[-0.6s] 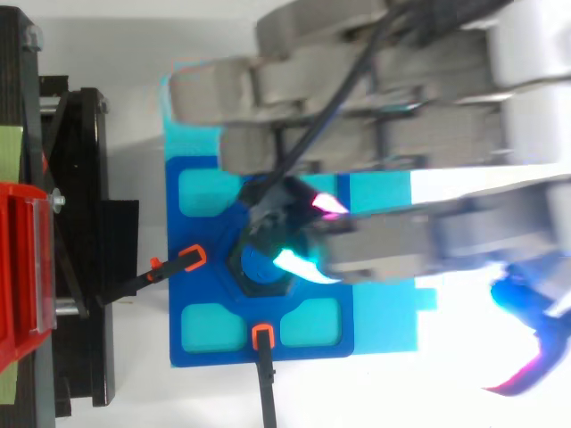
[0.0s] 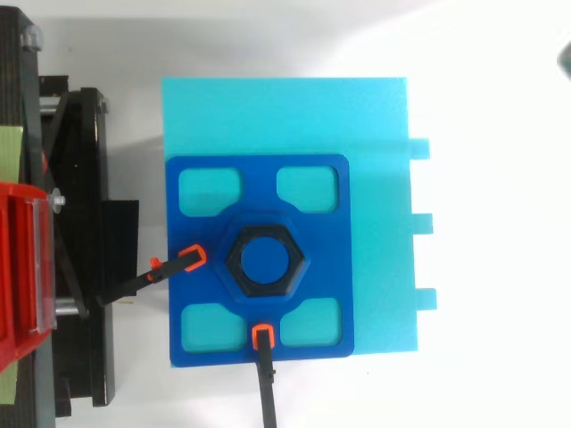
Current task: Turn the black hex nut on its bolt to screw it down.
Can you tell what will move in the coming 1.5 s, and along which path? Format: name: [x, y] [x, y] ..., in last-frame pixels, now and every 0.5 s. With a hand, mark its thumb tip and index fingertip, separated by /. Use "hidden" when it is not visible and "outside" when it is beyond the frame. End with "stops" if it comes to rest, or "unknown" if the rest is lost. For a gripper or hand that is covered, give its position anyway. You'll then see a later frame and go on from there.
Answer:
robot hand: outside [569, 201]/[441, 111] [569, 201]/[418, 105] [569, 201]/[410, 113]

